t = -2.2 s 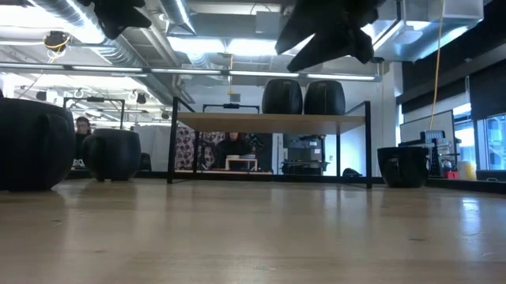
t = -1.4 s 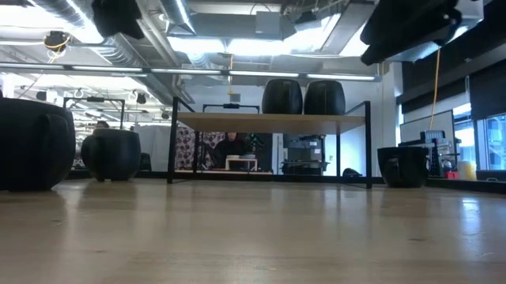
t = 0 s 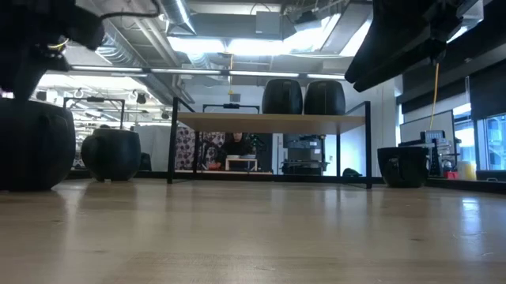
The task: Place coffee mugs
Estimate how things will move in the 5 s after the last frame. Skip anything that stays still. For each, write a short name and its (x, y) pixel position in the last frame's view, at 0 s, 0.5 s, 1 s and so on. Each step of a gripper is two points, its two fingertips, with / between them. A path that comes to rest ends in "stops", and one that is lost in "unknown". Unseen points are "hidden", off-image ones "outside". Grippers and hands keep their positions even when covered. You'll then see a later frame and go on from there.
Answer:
black rounded mug: (28, 144) (28, 144) (87, 145) (146, 146) (186, 146) (189, 147) (190, 148) (190, 148) (190, 148) (190, 148) (186, 122)
robot's left gripper: (16, 103)/(1, 93) (12, 135)/outside (52, 103)/(49, 102) (127, 106)/(125, 105) (157, 140)/(154, 140) (171, 129)/(159, 127) (160, 30)/(150, 22) (77, 35)/(64, 27) (80, 25)/(68, 17) stops
robot's right gripper: (348, 81)/(357, 89) (345, 80)/(355, 88) (343, 77)/(353, 87) (338, 71)/(348, 82) (353, 48)/(361, 66) (351, 47)/(359, 65) (335, 27)/(344, 53) (224, 3)/(248, 28) (197, 101)/(229, 113) (184, 133)/(216, 142) (194, 133)/(202, 134)

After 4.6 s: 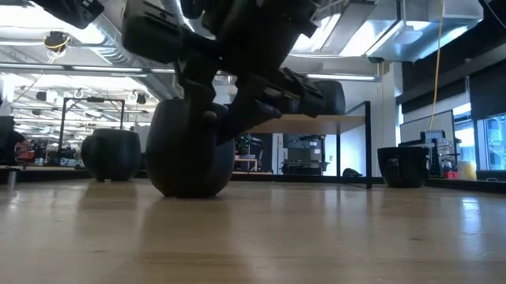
black rounded mug: (190, 148) (185, 115) (180, 82) (201, 48) (213, 40) (223, 46) (230, 70) (235, 90) (238, 93) (241, 95) (241, 96)
robot's left gripper: (81, 25)/(68, 17) (80, 24)/(68, 17) (78, 23)/(65, 15) (82, 23)/(70, 15) (84, 20)/(71, 12) (88, 15)/(76, 7) (89, 14)/(77, 5) (95, 16)/(85, 8) stops
robot's right gripper: (187, 135)/(215, 142) (195, 129)/(203, 130) (180, 73)/(188, 76) (208, 30)/(214, 33) (219, 18)/(224, 20) (229, 26)/(234, 28) (230, 52)/(235, 54) (233, 79)/(237, 80) (236, 83)/(240, 84) (238, 87)/(242, 88) (235, 89)/(243, 91)

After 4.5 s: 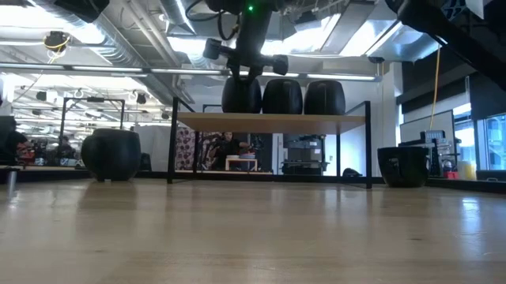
robot's left gripper: (96, 16)/(85, 9) (96, 16)/(85, 9) (96, 16)/(85, 9) (95, 16)/(85, 8) (93, 19)/(82, 10) (20, 43)/outside outside outside outside outside outside
robot's right gripper: (238, 87)/(242, 88) (235, 89)/(243, 91) (234, 82)/(248, 86) (232, 61)/(247, 65) outside (215, 6)/(248, 37) (268, 27)/(299, 64) (285, 23)/(311, 61) (288, 27)/(311, 62) (289, 31)/(311, 63) (297, 7)/(317, 41)

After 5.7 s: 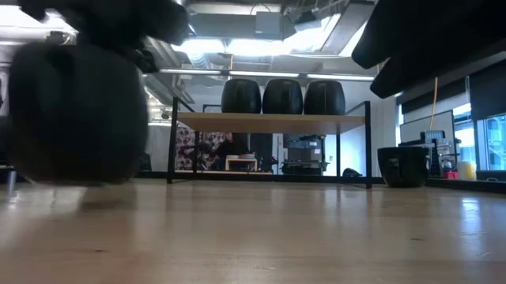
black rounded mug: (77, 114) (103, 123) (130, 132) (151, 140) stops
robot's left gripper: (120, 120)/(119, 120) (174, 134)/(174, 134) (186, 109)/(182, 107) outside (33, 0)/outside outside outside (0, 7)/outside (16, 9)/outside (16, 9)/outside (13, 8)/outside
robot's right gripper: (359, 64)/(377, 91) (360, 65)/(378, 92) (355, 65)/(374, 92) outside/(307, 38) outside/(180, 35) (117, 53)/(160, 90) (146, 17)/(189, 61) (114, 86)/(162, 118) (127, 97)/(171, 120) (138, 122)/(179, 137) (156, 132)/(165, 135)

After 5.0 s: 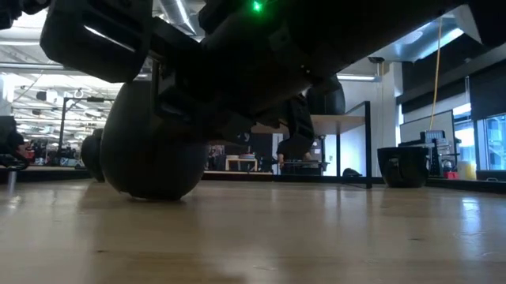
black rounded mug: (154, 140) (210, 89) (301, 58) (341, 53) (347, 66) (345, 76) (333, 82) (330, 86) (334, 88) stops
robot's left gripper: (13, 8)/outside outside outside outside (122, 12)/(121, 5) stops
robot's right gripper: (156, 132)/(165, 135) (209, 64)/(216, 68) (319, 25)/(324, 27) (369, 35)/(373, 37) (365, 54)/(368, 55) (349, 61)/(352, 62) (337, 63)/(340, 64) (333, 72)/(336, 73) (336, 81)/(340, 82) (334, 82)/(344, 85) (337, 72)/(351, 78)

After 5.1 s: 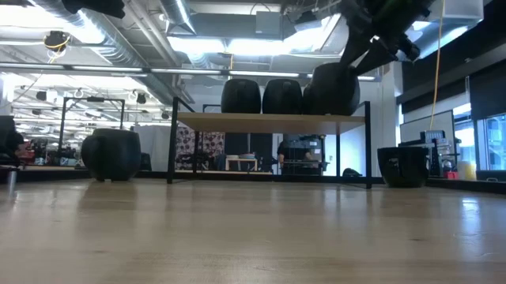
robot's left gripper: (124, 15)/(123, 8) (124, 15)/(123, 8) (126, 14)/(125, 8) (126, 14)/(125, 8) (127, 14)/(126, 8) (127, 14)/(126, 8) (127, 14)/(126, 8) (129, 18)/(128, 13) (113, 68)/(118, 66) (114, 90)/(120, 89) (116, 119)/(122, 116)
robot's right gripper: (338, 71)/(351, 76) (327, 37)/(337, 49) (292, 14)/(298, 19) (287, 62)/(287, 62) (293, 76)/(293, 76) (286, 86)/(286, 86) (278, 83)/(278, 83) (274, 43)/(274, 43) outside (277, 16)/(277, 16) (277, 16)/(277, 16)

